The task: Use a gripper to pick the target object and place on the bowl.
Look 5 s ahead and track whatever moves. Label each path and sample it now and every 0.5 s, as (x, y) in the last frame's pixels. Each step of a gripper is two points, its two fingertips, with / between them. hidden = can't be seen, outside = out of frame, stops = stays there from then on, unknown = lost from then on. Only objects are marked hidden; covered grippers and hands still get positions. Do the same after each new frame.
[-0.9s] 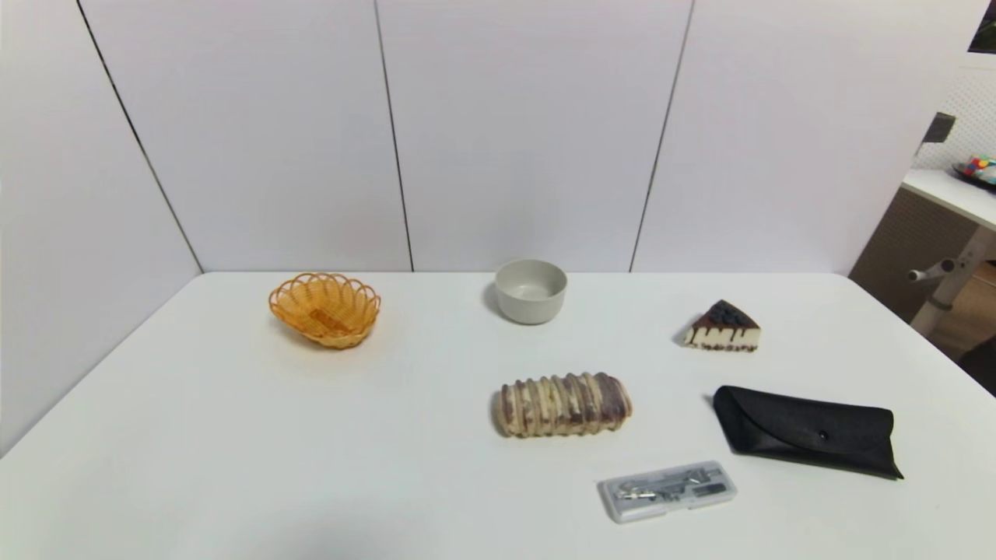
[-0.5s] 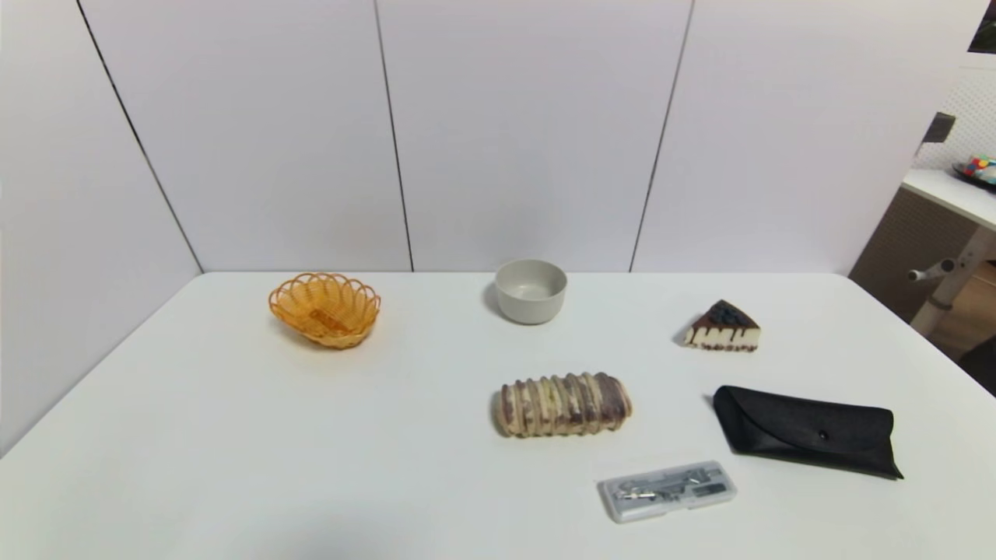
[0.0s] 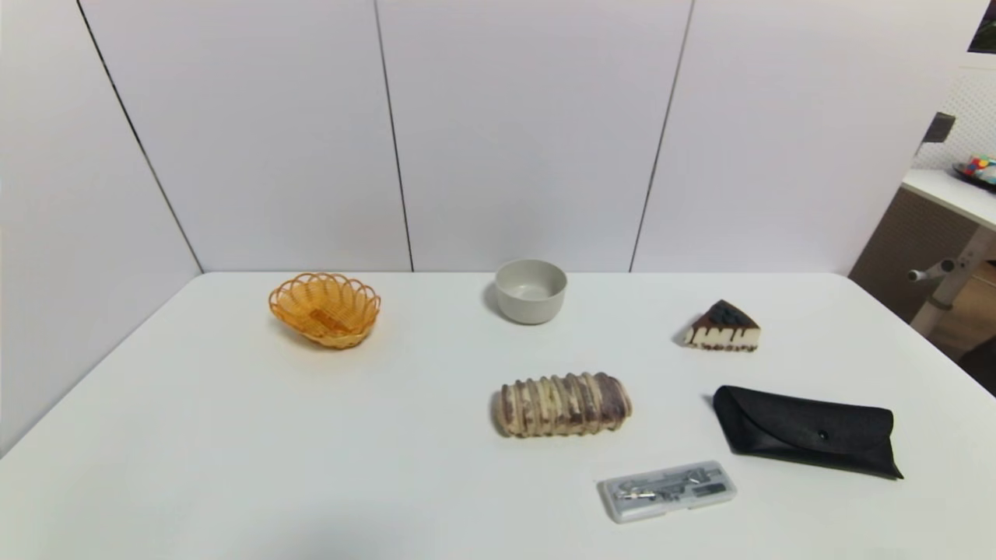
chocolate-topped cheesecake slice: (724, 328) (724, 328) (724, 328) (724, 328) (724, 328) (724, 328) (724, 328) (720, 327) (718, 325) (719, 288) (591, 251)
robot's right gripper: outside outside (829, 84)/(903, 82) (686, 190)/(734, 176) (670, 243)/(735, 248) (689, 291)/(763, 307) (690, 315)/(763, 331) (690, 322)/(745, 333) (700, 326)/(733, 333) (699, 288)/(734, 295) (568, 247)/(601, 248)

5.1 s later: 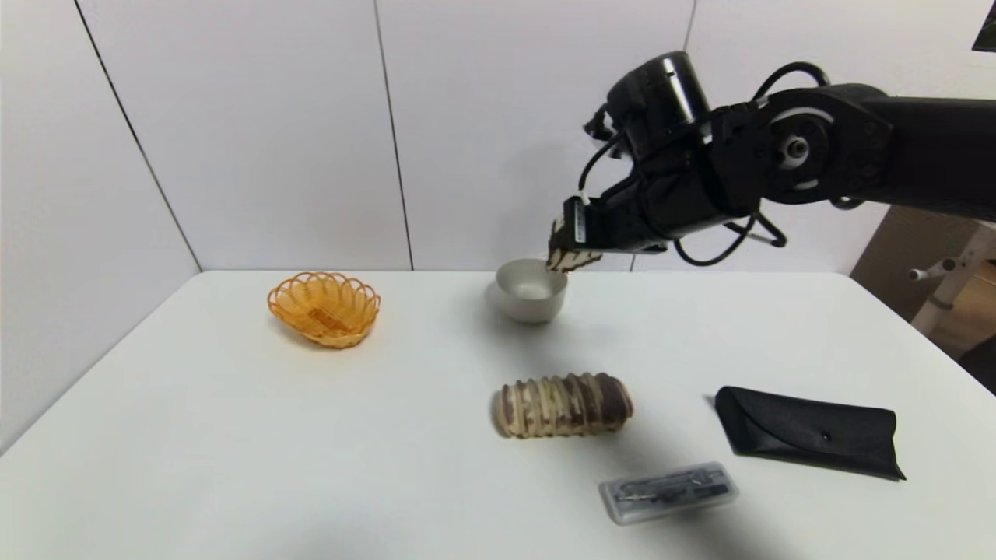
chocolate-topped cheesecake slice: (573, 246) (523, 260) (534, 257) (529, 260) (532, 272) (534, 280) stops
robot's right gripper: (553, 244)/(585, 245) (510, 261)/(537, 258) (521, 257)/(547, 255) (512, 259)/(548, 255) (515, 244)/(564, 241) (534, 201)/(591, 201) (652, 104)/(717, 118) (918, 360)/(977, 324) outside outside outside

